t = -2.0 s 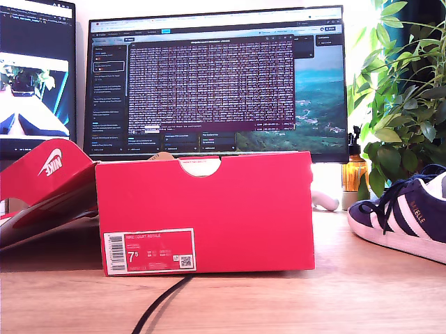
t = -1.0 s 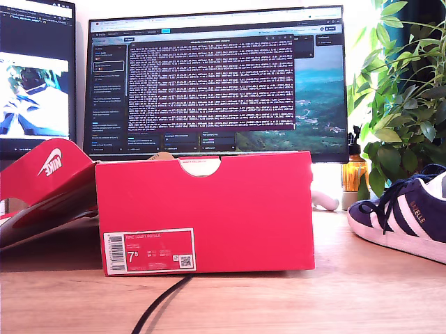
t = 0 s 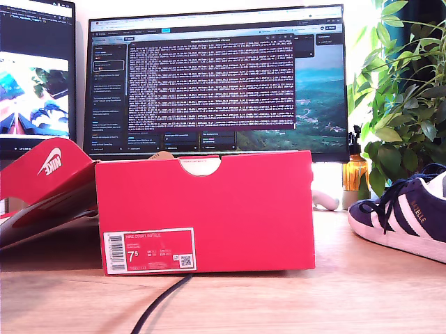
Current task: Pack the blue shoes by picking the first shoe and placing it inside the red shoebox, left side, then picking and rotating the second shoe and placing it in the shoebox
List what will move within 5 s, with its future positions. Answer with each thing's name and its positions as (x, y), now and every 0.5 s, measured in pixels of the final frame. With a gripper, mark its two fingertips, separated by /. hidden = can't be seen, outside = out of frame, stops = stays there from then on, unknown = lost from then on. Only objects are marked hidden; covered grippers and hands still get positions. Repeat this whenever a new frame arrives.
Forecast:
navy sneaker with white stripes: (414, 218) (414, 218) (414, 218) (414, 218) (414, 218) (414, 219) (406, 162) (351, 97) (286, 64) (223, 119) (185, 163)
left gripper: outside (50, 201)/(57, 198) (72, 224)/(79, 221) (82, 221)/(88, 217) stops
right gripper: outside outside outside outside (441, 209)/(445, 195) (435, 233)/(444, 209) (386, 177)/(406, 160) (320, 106)/(340, 97) (256, 56)/(279, 60) (195, 110)/(218, 118) (158, 152)/(181, 162)

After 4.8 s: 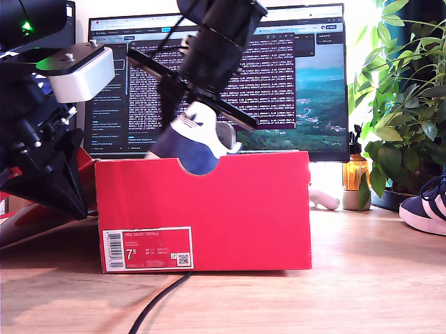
navy sneaker with white stripes: (191, 148) (177, 185) (174, 202) stops
right gripper: (163, 138)/(186, 148) (151, 174)/(173, 183) (145, 174)/(178, 186) (191, 157)/(221, 165) (237, 140)/(264, 144) (286, 124)/(310, 123) (348, 110)/(373, 106) (397, 99)/(424, 92) outside outside outside

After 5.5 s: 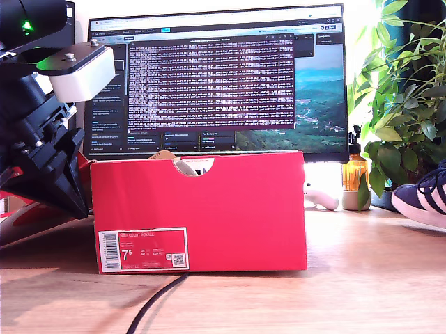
navy sneaker with white stripes: (429, 198) (402, 133) (375, 67) (324, 28) (275, 30) (257, 67) (254, 120) (255, 171) (256, 191) (256, 192) hidden
right gripper: outside outside (399, 33)/(413, 24) (355, 18)/(369, 13) (297, 14)/(308, 16) (272, 48)/(281, 51) (263, 101)/(270, 103) (256, 152)/(264, 154) (257, 168)/(265, 170) (256, 172)/(264, 172) (254, 180)/(262, 175)

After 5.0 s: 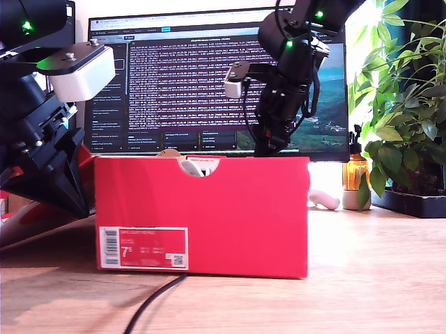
left gripper: (83, 219)/(89, 215) (83, 219)/(90, 215) (84, 219)/(90, 215) (82, 224)/(89, 220) (80, 231)/(88, 227) (81, 231)/(90, 227) (58, 179)/(66, 174) (26, 127)/(32, 121) (16, 100)/(21, 96) (14, 93)/(18, 88) outside
right gripper: (254, 180)/(262, 175) (256, 159)/(260, 157) (265, 162)/(269, 162) (290, 131)/(294, 131) (319, 91)/(323, 91) (349, 63)/(353, 63) (389, 73)/(394, 73) outside outside outside outside

